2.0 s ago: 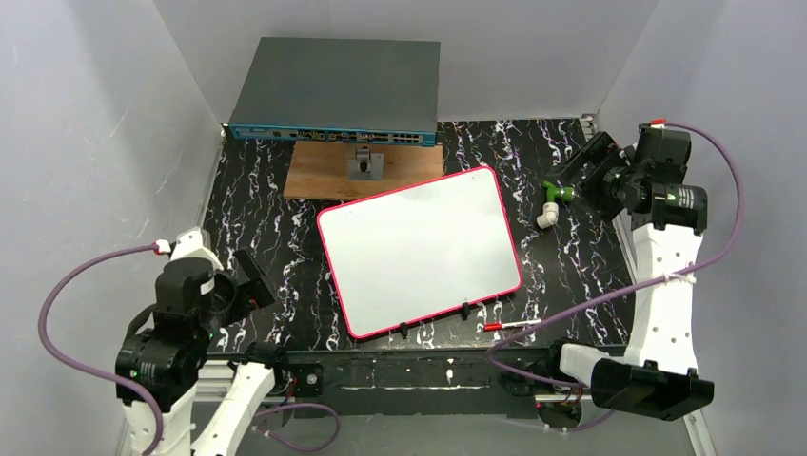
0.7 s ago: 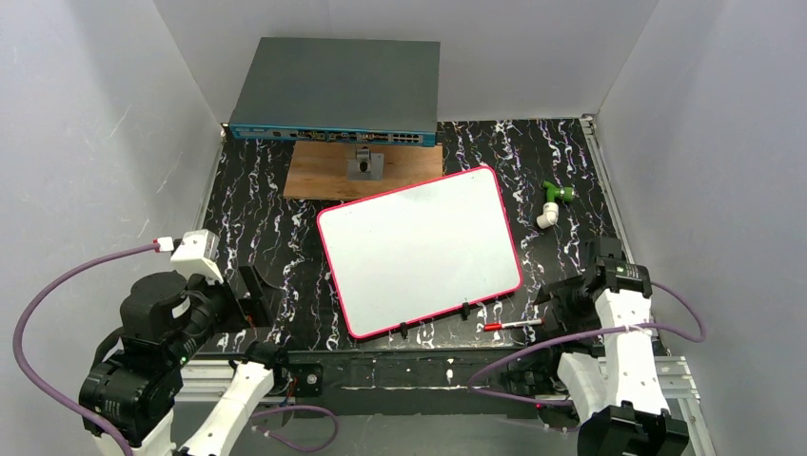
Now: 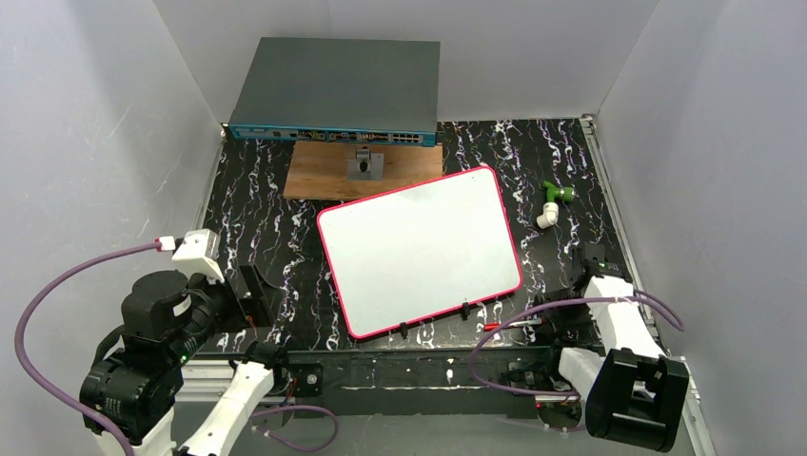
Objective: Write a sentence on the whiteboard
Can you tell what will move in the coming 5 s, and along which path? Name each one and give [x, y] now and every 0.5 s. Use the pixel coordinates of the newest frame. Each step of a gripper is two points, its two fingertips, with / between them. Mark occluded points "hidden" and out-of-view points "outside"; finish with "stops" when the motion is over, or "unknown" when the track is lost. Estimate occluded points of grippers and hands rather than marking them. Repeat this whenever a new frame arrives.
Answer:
white marker pen: [516, 325] [517, 329] [527, 288] [523, 234] [520, 181] [507, 170] [498, 165] [493, 182] [489, 200] [488, 216] [487, 224]
red marker cap: [493, 327] [494, 331] [504, 295] [497, 248] [488, 205] [479, 199] [472, 197] [467, 211] [461, 226] [459, 238] [456, 242]
robot's left gripper: [241, 290]/[284, 288] [242, 289]/[285, 286] [261, 275]/[300, 278] [353, 217]/[362, 213] [435, 206]/[434, 200] [480, 213]/[474, 204] [481, 216]/[476, 212] [482, 221]/[482, 220] [472, 240]/[472, 240] [466, 252]/[467, 253] [459, 261]/[460, 261]
robot's right gripper: [533, 315]/[538, 330] [536, 326]/[536, 326] [553, 276]/[553, 276] [548, 211]/[548, 211] [537, 155]/[537, 155] [516, 144]/[516, 144] [511, 143]/[511, 143] [509, 146]/[509, 147] [494, 176]/[496, 192] [467, 197]/[469, 203] [464, 209]/[465, 213]

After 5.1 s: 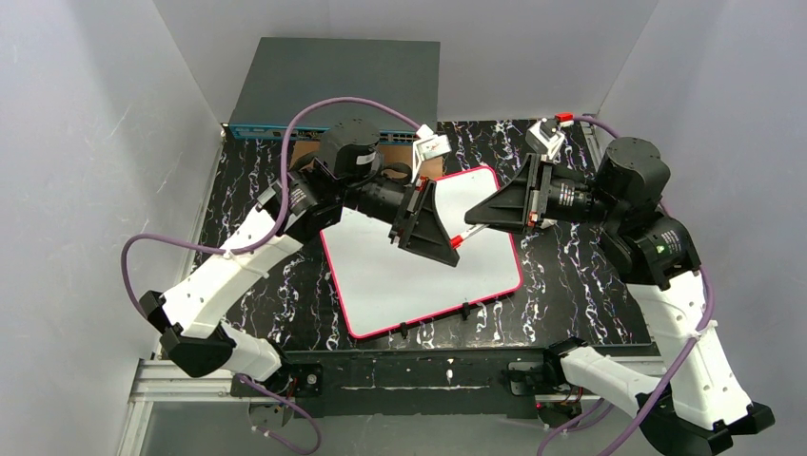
white marker pen: [487, 224] [487, 225] [487, 225] [486, 227] [485, 229] [484, 229] [482, 225] [489, 230] [494, 235] [496, 242] [500, 249]
red marker cap: [455, 242] [457, 241] [457, 240] [456, 241] [456, 244] [451, 244] [443, 237] [385, 247] hidden [286, 284] [297, 295]
robot's left gripper: [459, 261]/[459, 261] [461, 259]/[461, 260] [459, 258]/[460, 259] [458, 258]/[458, 259] [458, 250]/[463, 255] [464, 251]/[464, 252] [444, 247]/[445, 248] [372, 250]/[373, 251] [289, 264]/[291, 264] [293, 292]/[295, 292] [301, 294]/[303, 293]
robot's right gripper: [465, 213]/[465, 215] [466, 217]/[466, 218] [465, 219]/[465, 220] [464, 221]/[464, 222] [465, 226]/[465, 227] [464, 223]/[464, 223] [464, 223]/[466, 225] [483, 222]/[484, 224] [487, 233]/[489, 236] [493, 237]/[494, 240] [495, 244]/[496, 246]

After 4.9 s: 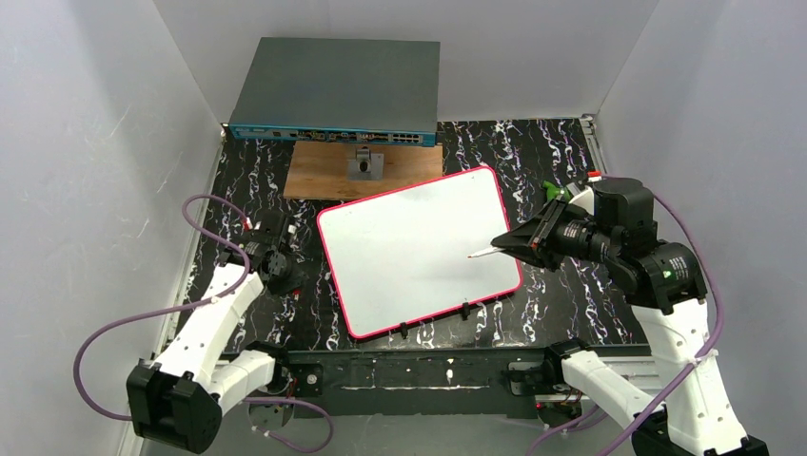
white marker pen: [499, 248] [500, 251] [498, 250] [485, 233] [478, 230] [472, 228] [472, 231] [473, 233] [474, 236] [468, 234] [459, 231]
robot's left gripper: [297, 288]/[298, 287] [295, 302]/[306, 296] [284, 291]/[311, 275] [274, 225]/[303, 211] [324, 215]/[346, 219] [337, 196]/[366, 203] [338, 191]/[361, 198] [352, 210]/[366, 212] [359, 232]/[371, 231] [369, 235]/[375, 234] [379, 239]/[379, 238]
robot's right gripper: [494, 241]/[495, 243] [495, 243]/[497, 245] [491, 244]/[492, 246] [479, 225]/[480, 227] [471, 223]/[473, 224] [463, 223]/[465, 224] [463, 225]/[464, 226] [465, 228]/[467, 229] [467, 231]/[468, 232] [457, 227]/[458, 227] [447, 223]/[449, 224]

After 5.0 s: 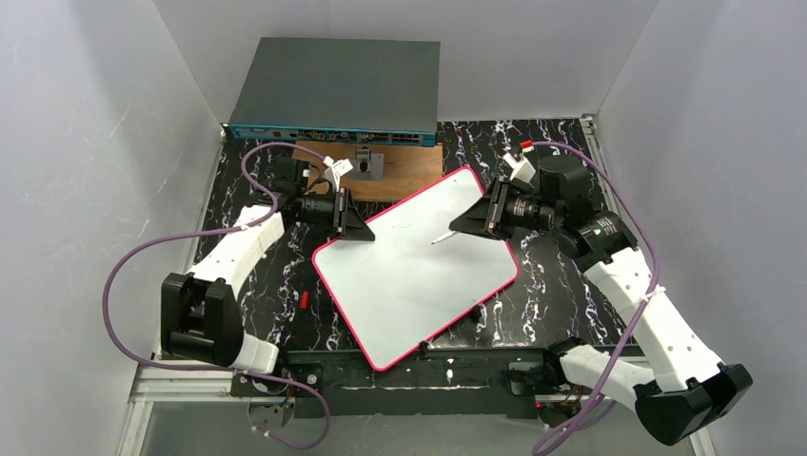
white marker pen: [459, 231] [453, 233] [438, 239] [422, 246] [409, 252] [402, 257] [401, 257] [402, 257] [409, 258] [414, 259] [414, 252]
red-framed whiteboard: [416, 266] [421, 266] [425, 264] [430, 262] stops
robot's left gripper: [375, 237]/[376, 237] [382, 236]/[383, 236] [389, 236]/[389, 236] stops
robot's right gripper: [451, 224]/[452, 225] [448, 226]/[449, 227] [452, 226]/[453, 226] [445, 223]/[446, 223] [413, 235]/[415, 234] [393, 251]/[395, 249] [388, 252]/[390, 251] [389, 250]/[391, 249] [396, 251]/[398, 250] stops

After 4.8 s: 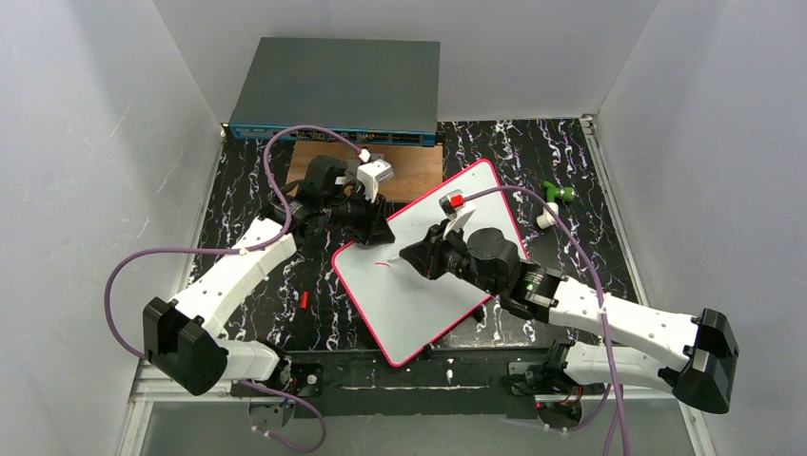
robot's right gripper: [401, 249]/[403, 248] [403, 238]/[405, 237] [402, 241]/[404, 240] [401, 251]/[403, 250] [402, 253]/[404, 252] [406, 257]/[409, 257] [409, 263]/[411, 262] [424, 245]/[426, 244] [412, 247]/[414, 246] [409, 246]/[411, 245] [416, 254]/[418, 253]

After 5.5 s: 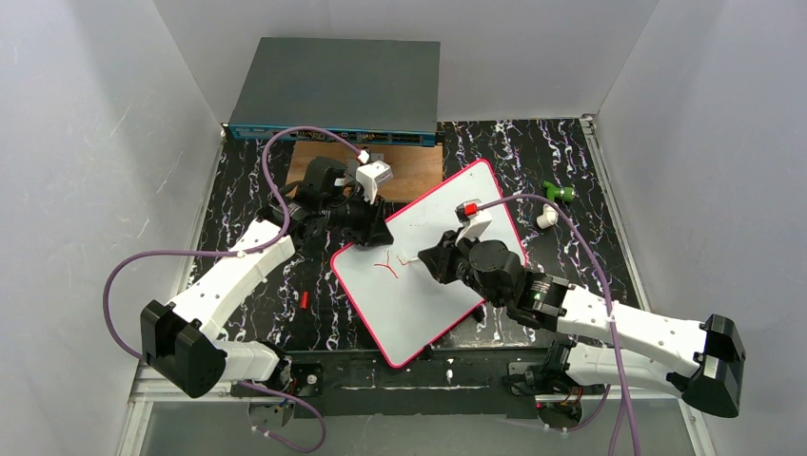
white marker pen: [431, 260] [430, 251] [424, 249] [422, 249] [426, 246] [431, 243] [435, 243] [440, 249] [443, 245] [443, 236] [443, 234]
robot's right gripper: [422, 250]/[424, 250] [419, 242]/[421, 241] [407, 243]/[410, 242] [409, 245]/[411, 244] [412, 247]/[415, 246] [424, 237]/[427, 236] [422, 232]/[425, 231] [425, 238]/[427, 237] [432, 245]/[434, 244] [432, 233]/[434, 233] [430, 227]/[432, 227]

